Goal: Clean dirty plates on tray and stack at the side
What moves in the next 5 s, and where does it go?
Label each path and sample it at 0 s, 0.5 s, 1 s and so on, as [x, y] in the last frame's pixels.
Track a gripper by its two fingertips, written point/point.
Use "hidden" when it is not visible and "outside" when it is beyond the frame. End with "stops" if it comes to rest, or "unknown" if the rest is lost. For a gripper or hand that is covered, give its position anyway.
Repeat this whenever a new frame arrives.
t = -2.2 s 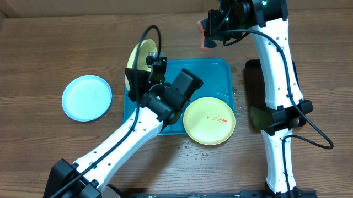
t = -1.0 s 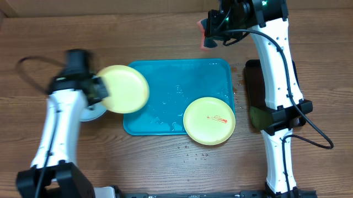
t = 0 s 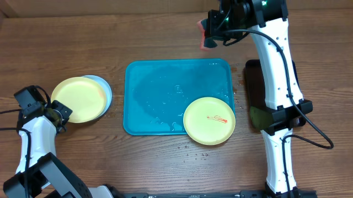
plain yellow plate: [79, 100] [84, 99] [87, 98] stops
yellow plate: [209, 121] [209, 121] [209, 121] [209, 121] [209, 121] [205, 123] [191, 111] [178, 90] [179, 89] [182, 89] [184, 95]
robot's left gripper: [62, 118]/[62, 118] [75, 117]/[81, 111] [114, 88]/[124, 85] [172, 106]/[184, 110] [177, 113]/[187, 118] [184, 116]/[185, 116] [165, 93]/[166, 93] [150, 84]/[158, 86] [157, 101]/[166, 100] [160, 100]/[166, 99] [162, 96]/[162, 96]

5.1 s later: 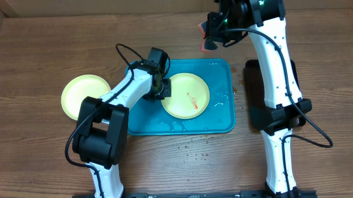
yellow plate: [185, 96] [174, 89] stops
red and green sponge: [208, 36] [197, 62] [194, 84] [186, 92] [188, 91] [192, 87] [167, 96] [181, 94] [178, 89] [177, 94] [183, 88]
robot's left gripper: [161, 95]/[161, 95] [152, 90]/[152, 90] [154, 92]/[154, 92] stops
robot's right gripper: [207, 38]/[207, 38] [195, 60]/[195, 60] [192, 83]/[192, 83] [183, 92]/[183, 92] [181, 106]/[181, 106] [192, 85]/[192, 85] [165, 97]/[165, 97] [189, 92]/[189, 92] [172, 84]/[172, 84] [181, 98]/[181, 98] [185, 79]/[185, 79]

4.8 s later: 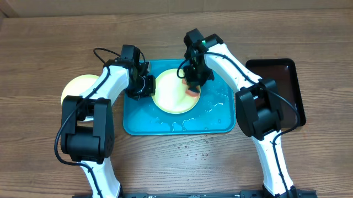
yellow plate: [176, 91] [176, 91] [176, 92] [180, 94] [170, 87] [156, 71] [153, 66] [149, 73] [147, 82] [120, 87] [96, 91]
red and green sponge: [191, 87] [171, 91] [187, 68] [201, 62] [205, 62] [210, 61] [212, 61] stops
robot's left gripper: [153, 94]/[153, 94] [153, 94]/[153, 94] [151, 98]/[155, 97] [161, 98]/[161, 98] [144, 84]/[144, 84] [133, 71]/[133, 71] [138, 65]/[138, 65] [136, 70]/[136, 70] [126, 90]/[126, 90] [89, 95]/[89, 95] [68, 103]/[68, 102]
robot's right gripper: [193, 84]/[193, 84] [168, 90]/[168, 90] [188, 65]/[188, 65] [200, 59]/[200, 59] [204, 60]/[204, 60] [210, 58]/[210, 58] stops

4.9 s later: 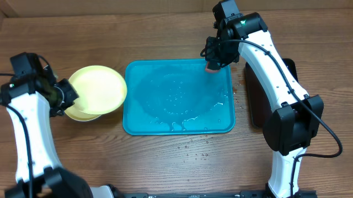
yellow plate: [97, 90] [91, 94] [87, 97] stops
red and green sponge: [213, 61] [213, 61] [215, 62] [227, 64] [259, 71] [271, 86] [265, 89] stops
robot's left gripper: [71, 101]/[71, 101] [61, 106]/[62, 106] [65, 114]/[70, 109] [62, 85]/[71, 80] [123, 66]/[133, 66] [134, 64]/[147, 65] [127, 63]/[153, 65] stops
robot's right gripper: [213, 59]/[213, 59] [213, 59]/[213, 59] [213, 60]/[213, 60] [215, 61]/[215, 61] [270, 67]/[270, 67] [269, 84]/[273, 84] [257, 78]/[276, 81] [269, 58]/[304, 62] [272, 72]/[308, 77] [285, 54]/[324, 58] [272, 91]/[305, 92]

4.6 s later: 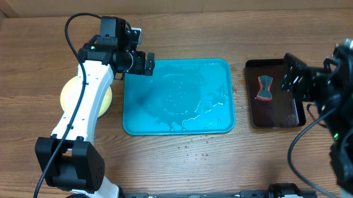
robot's left gripper: [127, 63]/[153, 65] [127, 63]/[153, 65] [127, 63]/[153, 65] [127, 63]/[153, 65] [127, 63]/[153, 65] [127, 63]/[153, 65] [127, 63]/[153, 65] [108, 52]/[140, 56] [92, 91]/[125, 93] [98, 110]/[129, 113] [100, 115]/[131, 118]
robot's right gripper: [284, 59]/[322, 62] [271, 95]/[304, 96] [266, 105]/[297, 104] [262, 108]/[290, 107] [259, 110]/[287, 110] stops

